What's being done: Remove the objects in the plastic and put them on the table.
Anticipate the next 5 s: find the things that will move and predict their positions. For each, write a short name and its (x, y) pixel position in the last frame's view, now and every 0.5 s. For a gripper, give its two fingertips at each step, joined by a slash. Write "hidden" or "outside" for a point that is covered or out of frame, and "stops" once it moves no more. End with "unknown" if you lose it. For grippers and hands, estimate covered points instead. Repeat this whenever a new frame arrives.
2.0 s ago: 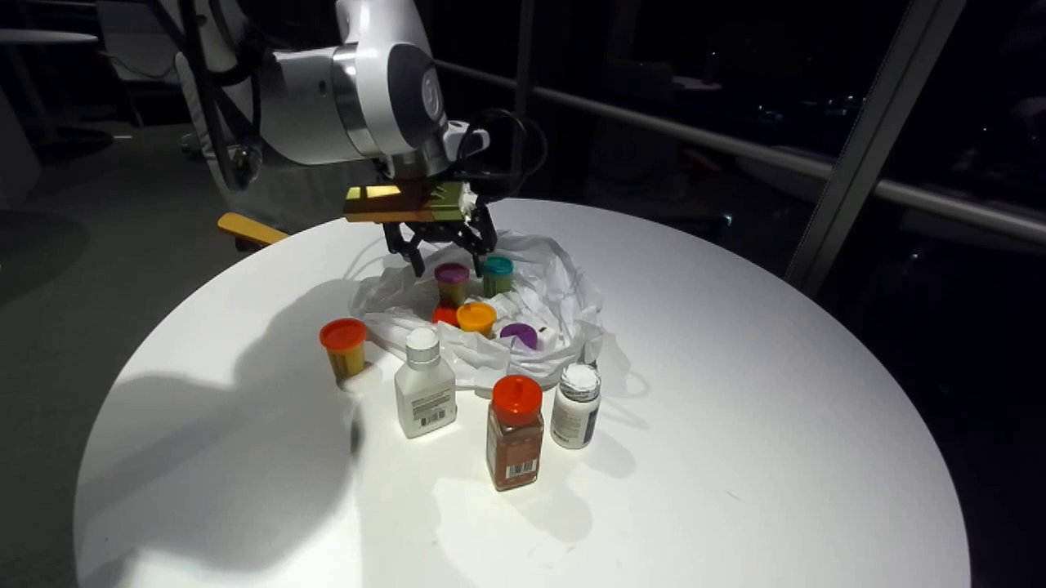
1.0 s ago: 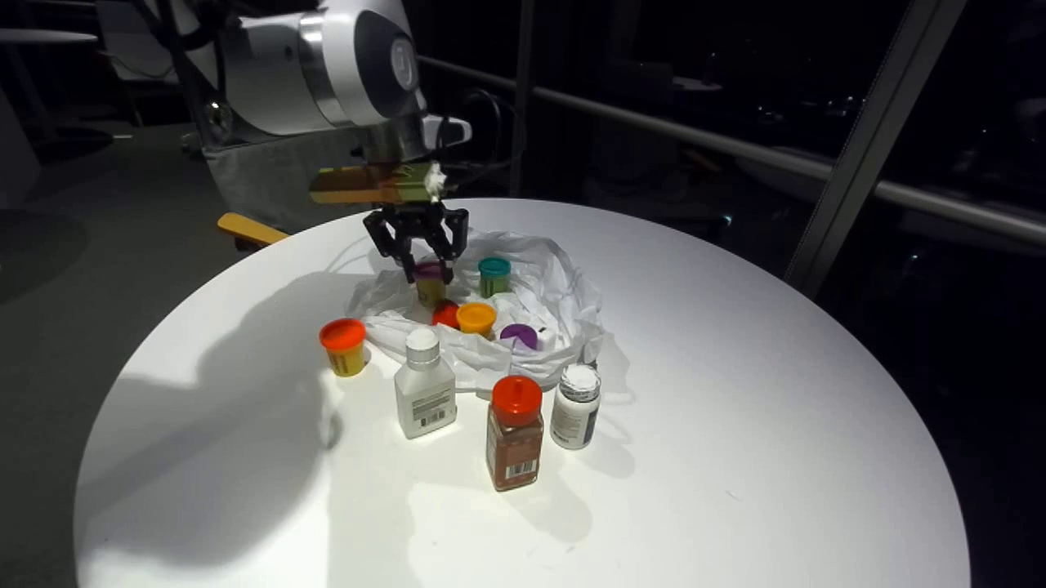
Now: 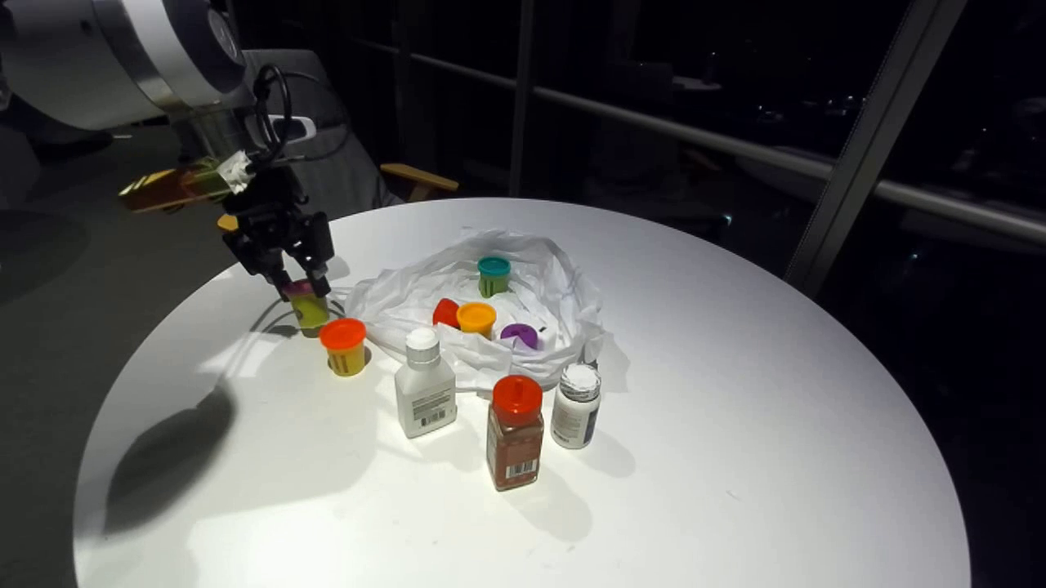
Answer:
gripper: (324, 292)/(294, 296) (342, 297)/(304, 299) (360, 273)/(311, 283) (465, 240)/(407, 258) (522, 249)/(464, 261) (487, 259)/(432, 270) (493, 252)/(439, 264) (513, 251)/(459, 263) (530, 256)/(475, 264) (527, 263)/(472, 268) (515, 273)/(478, 276)

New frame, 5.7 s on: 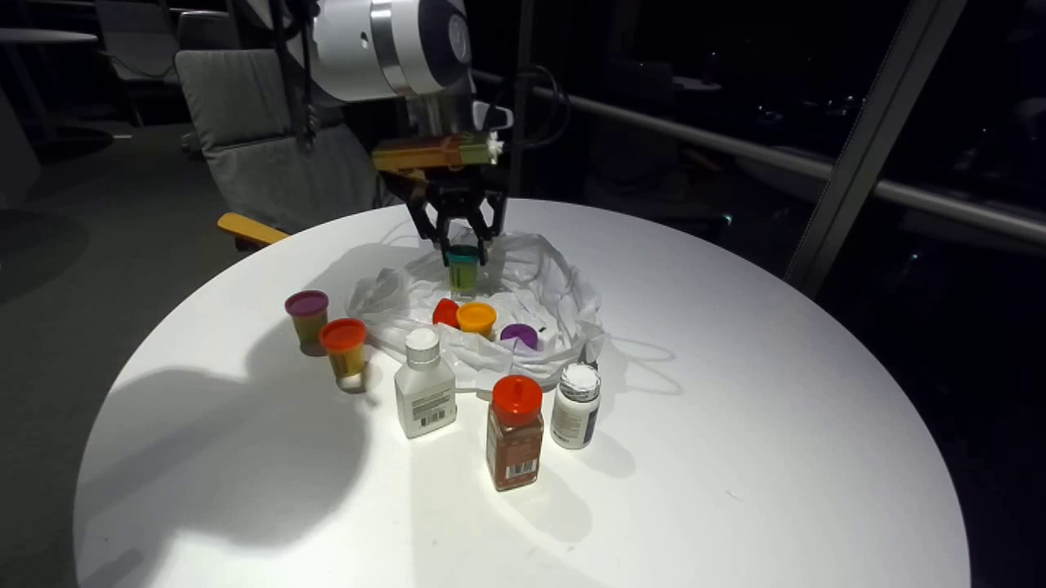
play-dough tub with teal lid: (464, 268) (367, 255) (277, 313) (254, 364) (290, 359) stops
gripper: (486, 264)/(454, 265) (392, 235)/(362, 239) (288, 303)/(264, 309) (264, 358)/(243, 356) (320, 354)/(286, 346) (299, 332)/(254, 329) (430, 228)/(373, 239) (481, 255)/(421, 257) (477, 294)/(424, 285) (487, 302)/(438, 290) (496, 306)/(448, 292)

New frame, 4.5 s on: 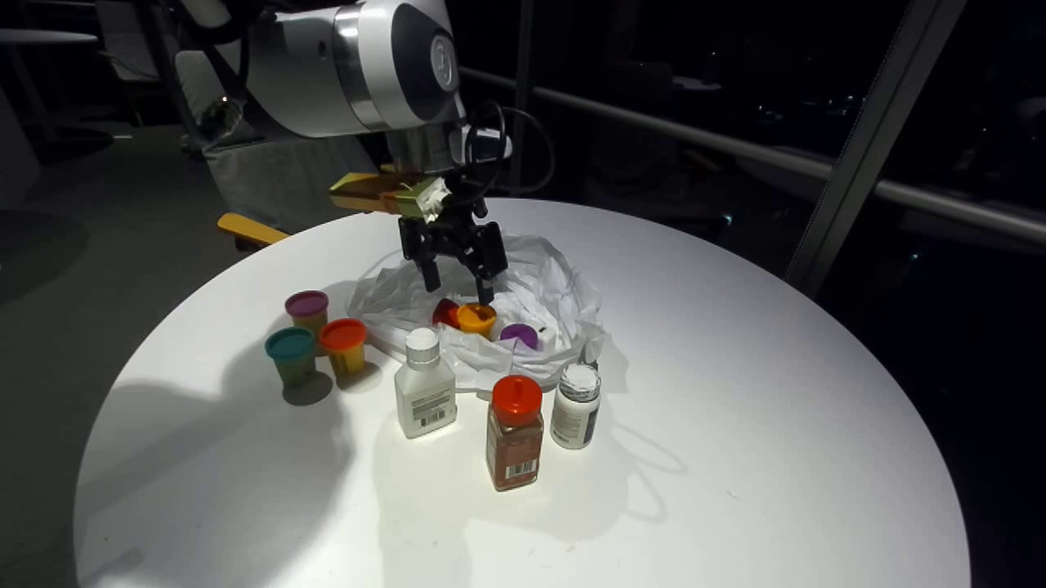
play-dough tub with yellow lid: (476, 323) (476, 323) (476, 323) (476, 323) (476, 323) (475, 325) (475, 315) (443, 261) (392, 260) (351, 309) (347, 309)
gripper: (487, 302)/(437, 290) (496, 306)/(447, 292) (492, 319)/(445, 302) (495, 320)/(449, 301) (494, 324)/(451, 301) (493, 339)/(462, 315) (490, 341)/(470, 323) (480, 260)/(457, 248) (390, 250)/(368, 245) (370, 321)/(353, 312) (358, 327)/(346, 313)

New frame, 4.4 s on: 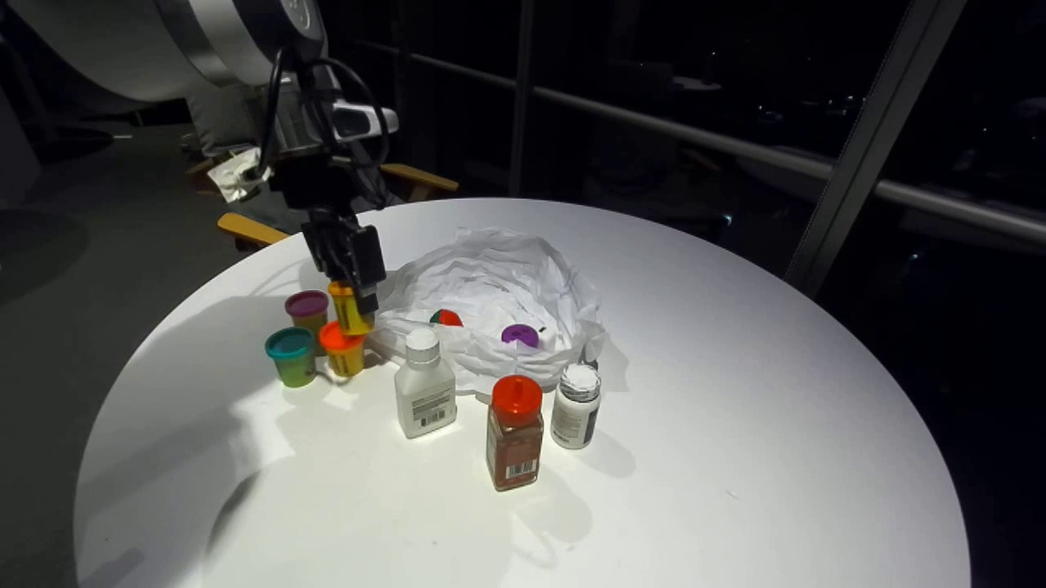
play-dough tub with yellow lid: (351, 309) (348, 309) (344, 310) (342, 324) (343, 394) stops
gripper: (372, 312)/(354, 304) (358, 325)/(345, 312) (361, 316)/(352, 300) (353, 332)/(344, 314) (353, 402)/(341, 379) (359, 420)/(332, 387) (423, 268)/(373, 272) (474, 248)/(417, 256) (472, 247)/(416, 255) (472, 252)/(416, 260) (460, 281)/(407, 286)

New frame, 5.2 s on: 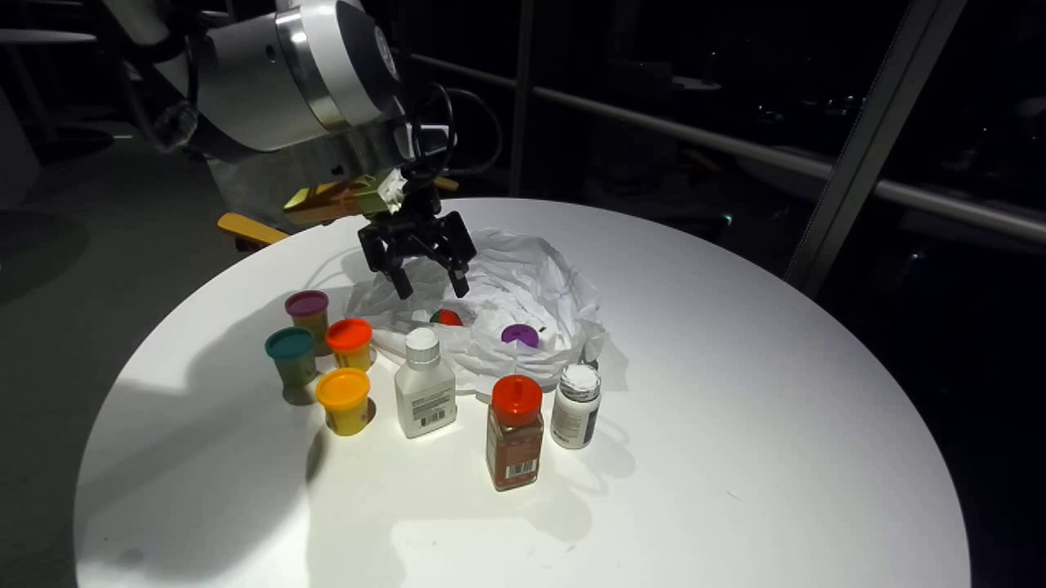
red toy strawberry: (446, 323) (446, 323) (450, 326) (451, 328) (448, 328) (444, 327) (440, 321) (423, 287) (366, 269) (311, 336) (349, 414)
gripper: (463, 292)/(410, 295) (465, 309)/(416, 304) (470, 320)/(443, 315) (485, 331)/(461, 326) (482, 330)/(435, 317) (463, 347)/(418, 332) (456, 342)/(429, 332) (442, 293)/(415, 287) (387, 259)/(359, 261) (313, 370)/(280, 362) (386, 476)/(347, 451)

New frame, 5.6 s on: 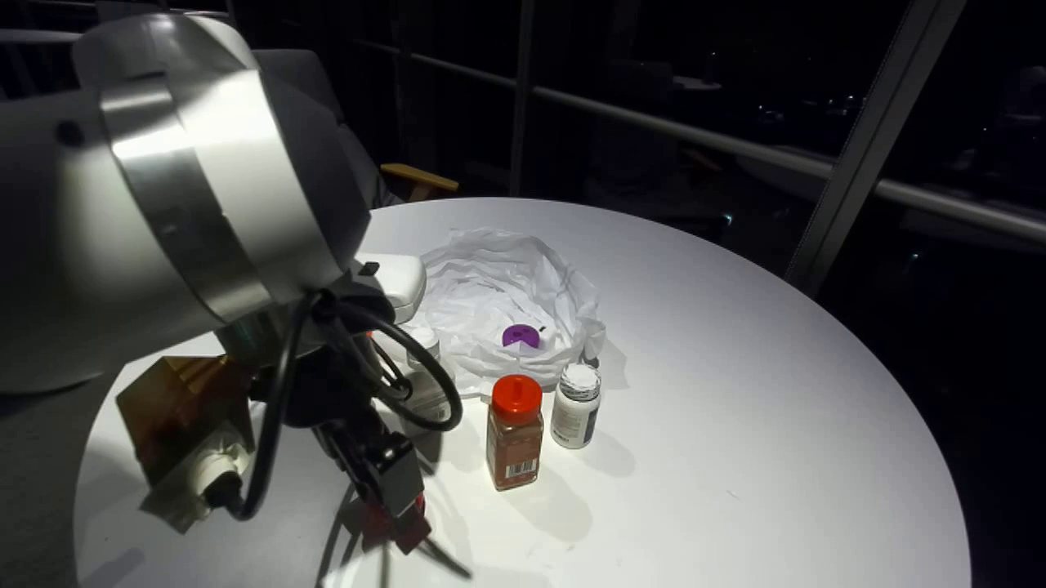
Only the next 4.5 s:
red toy strawberry: (394, 508) (392, 487) (393, 476) (393, 467) (395, 458) (399, 446) (398, 448) (400, 456) stops
purple plastic cup: (520, 343) (520, 343) (520, 343) (520, 343) (520, 343) (520, 343) (520, 343) (520, 343) (496, 323) (455, 292)
gripper: (405, 519)/(374, 492) (450, 450)/(397, 420) (450, 262)/(394, 264) (480, 247)/(425, 251) (516, 285)/(463, 282) (539, 316)/(487, 307) (540, 334)/(489, 319) (543, 344)/(507, 332) (539, 344)/(512, 335) (477, 275)/(449, 273)

